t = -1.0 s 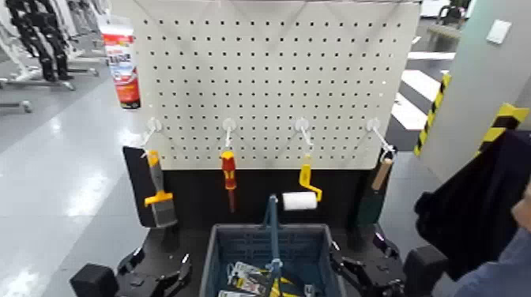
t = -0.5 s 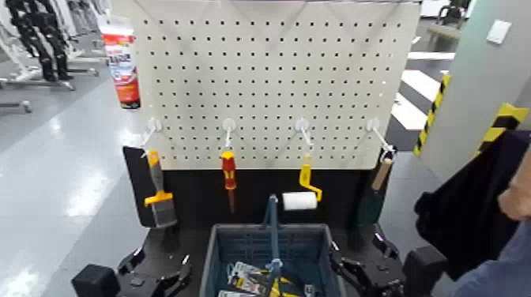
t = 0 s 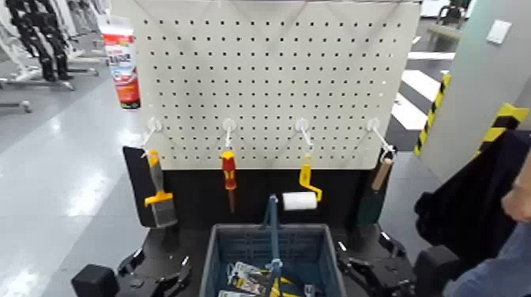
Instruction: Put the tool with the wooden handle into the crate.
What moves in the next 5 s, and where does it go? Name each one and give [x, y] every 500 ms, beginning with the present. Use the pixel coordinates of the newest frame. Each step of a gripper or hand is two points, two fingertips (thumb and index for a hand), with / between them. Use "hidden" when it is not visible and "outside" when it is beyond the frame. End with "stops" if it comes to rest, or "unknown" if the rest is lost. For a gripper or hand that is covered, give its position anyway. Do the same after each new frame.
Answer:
human hand: [504, 205]/[514, 219] [501, 198]/[510, 211] [499, 196]/[507, 208] [501, 192]/[509, 204] [505, 197]/[511, 208] [502, 206]/[510, 217] [501, 206]/[509, 217] [499, 206]/[507, 218] [500, 208]/[508, 221] [500, 210]/[508, 223] [494, 210]/[502, 222]
robot's right gripper: [339, 250]/[382, 238] [367, 246]/[405, 229] [389, 238]/[424, 218] [398, 231]/[429, 209] [394, 216]/[422, 195] [380, 207]/[406, 187] [371, 197]/[395, 177] [362, 190]/[384, 172] [361, 182]/[371, 175] [368, 181]/[370, 180] [366, 177]/[368, 176]

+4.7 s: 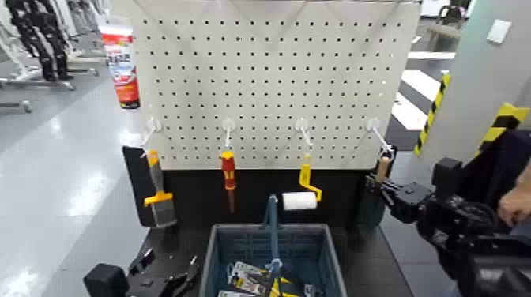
wooden-handled trowel: [376, 193] [372, 189] [368, 186] [361, 182] [344, 191] [322, 215] [304, 234] [291, 249] [288, 257] stops
human hand: [500, 211]/[509, 224] [489, 209]/[497, 221] [478, 208]/[486, 218] [466, 208]/[474, 217] [467, 212]/[476, 223] [481, 216]/[490, 230] outside outside [491, 213]/[502, 226] [492, 216]/[503, 230] [499, 227]/[510, 240]
robot's right gripper: [368, 181]/[370, 180] [363, 176]/[365, 175] [362, 173]/[364, 172] [356, 170]/[358, 169] [337, 175]/[339, 174] [315, 204]/[317, 203] [293, 230]/[295, 229] [284, 235]/[291, 232] [286, 240]/[309, 227] [301, 235]/[328, 219] [325, 236]/[362, 222]

